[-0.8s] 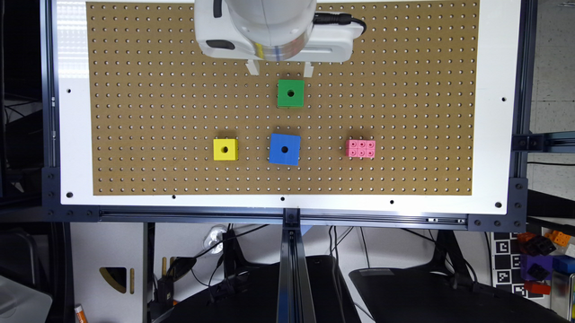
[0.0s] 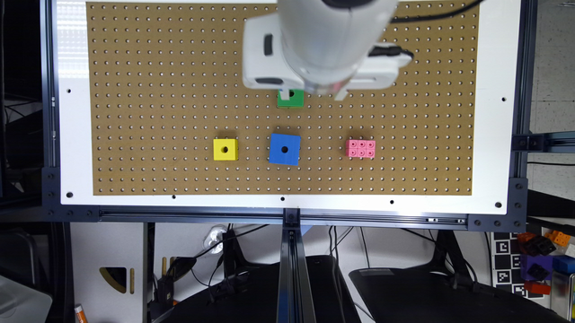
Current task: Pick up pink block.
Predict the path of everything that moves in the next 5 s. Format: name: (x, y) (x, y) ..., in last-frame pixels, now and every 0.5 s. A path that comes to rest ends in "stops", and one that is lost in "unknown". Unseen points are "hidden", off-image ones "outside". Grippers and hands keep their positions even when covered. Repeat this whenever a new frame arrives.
gripper: (309, 92) (329, 112) (373, 124) (374, 129) (364, 134) (365, 142) (360, 142) (362, 149) (360, 149) (359, 148) (367, 147)

